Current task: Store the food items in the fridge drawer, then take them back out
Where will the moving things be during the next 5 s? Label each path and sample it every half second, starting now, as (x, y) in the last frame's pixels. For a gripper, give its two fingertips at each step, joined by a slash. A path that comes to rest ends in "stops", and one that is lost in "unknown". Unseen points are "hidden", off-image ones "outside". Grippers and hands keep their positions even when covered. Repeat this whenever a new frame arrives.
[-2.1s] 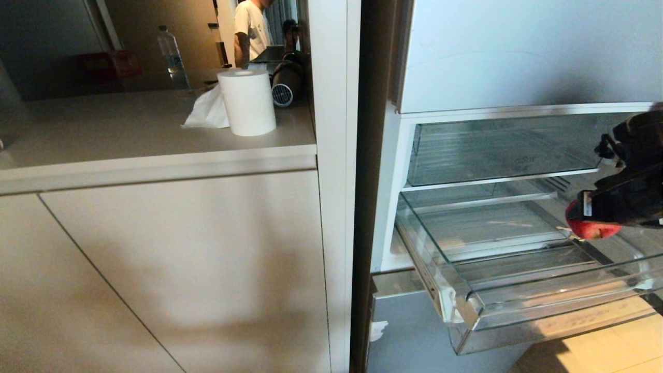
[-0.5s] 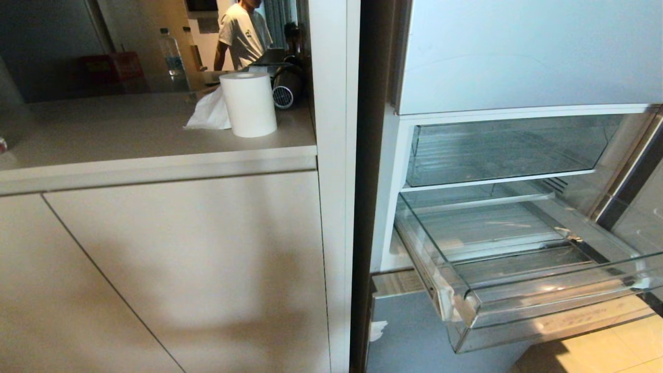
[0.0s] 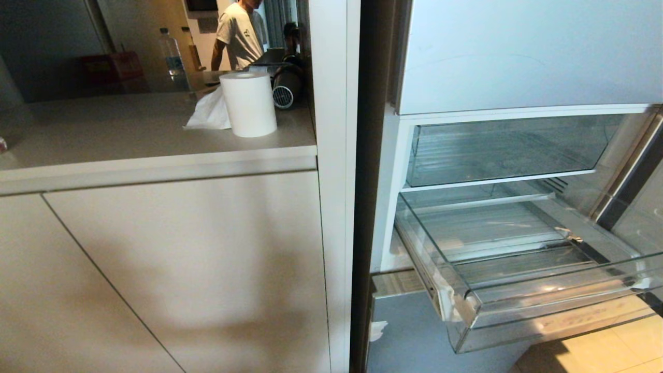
clear plastic fridge drawer: (526, 265) (526, 265) (515, 243) (491, 229) (420, 221) (332, 218) (322, 218) stops
silver fridge door with white lining: (647, 212) (647, 212) (640, 200) (627, 192) (591, 186) (527, 175) (518, 175) stops

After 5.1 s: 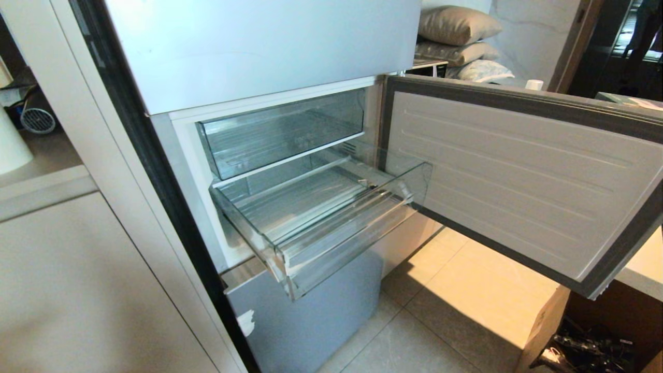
robot's right gripper: outside outside outside outside outside outside outside outside outside (559, 234)/(560, 234) (456, 225)/(457, 225)

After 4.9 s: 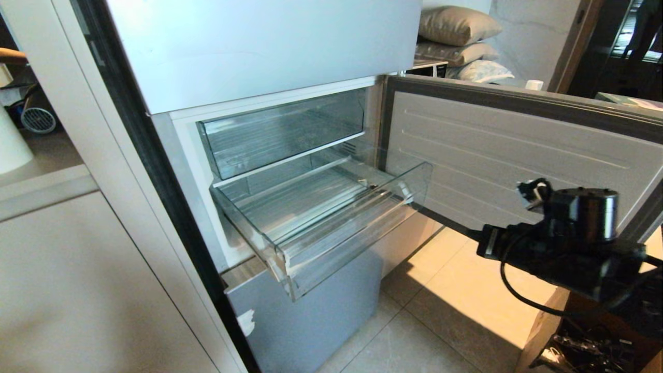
clear plastic fridge drawer: (321, 219) (321, 218) (311, 209) (306, 204) stops
robot's left gripper: outside outside outside outside outside outside outside outside (55, 343)/(58, 344) (203, 275)/(204, 276) (284, 253)/(286, 254)
robot's right gripper: (465, 225)/(466, 225) (414, 216)/(415, 216) (381, 194)/(381, 194) (375, 178)/(376, 178) (457, 170)/(458, 170) (654, 353)/(655, 352) outside stops

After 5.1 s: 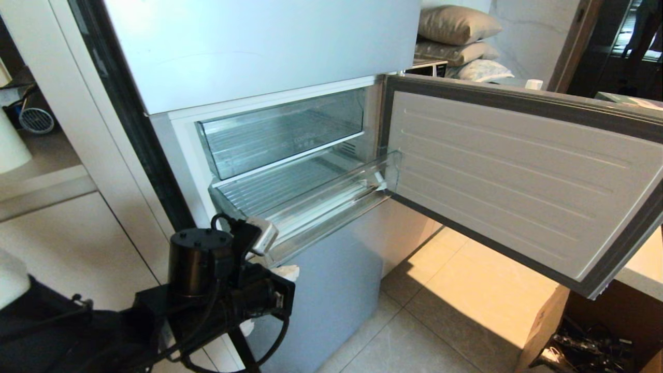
clear plastic fridge drawer: (305, 202) (305, 202) (305, 202) (305, 202) (305, 202) (303, 200) (297, 194) (291, 188) stops
robot's left gripper: (288, 252)/(289, 253) (289, 248)/(290, 249) (283, 249)/(284, 250) (288, 257)/(289, 257) (303, 253)/(304, 254) (297, 230)/(298, 231) (283, 216)/(285, 216) (283, 212)/(284, 212) (231, 164)/(234, 164) outside outside

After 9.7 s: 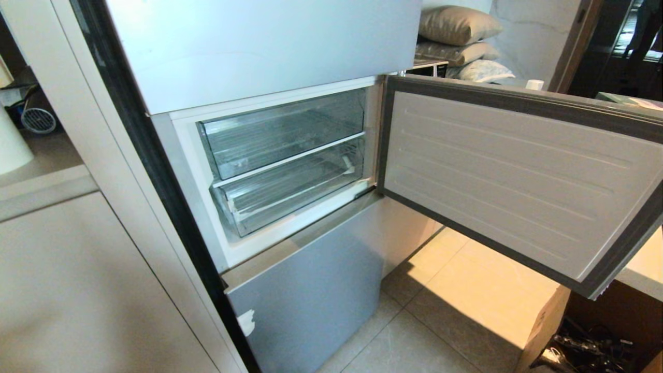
silver fridge door with white lining: (517, 175) (517, 175) (517, 178) (516, 187) (514, 195) (510, 202) (501, 210) (459, 215) (352, 212) (296, 190) (287, 178)
robot's right gripper: outside outside (645, 185)/(645, 186) (482, 46)/(482, 47) outside (659, 184)/(659, 185) (560, 172)/(560, 173) (497, 166)/(497, 167) (385, 166)/(385, 167) (324, 164)/(325, 164) (310, 139)/(311, 139)

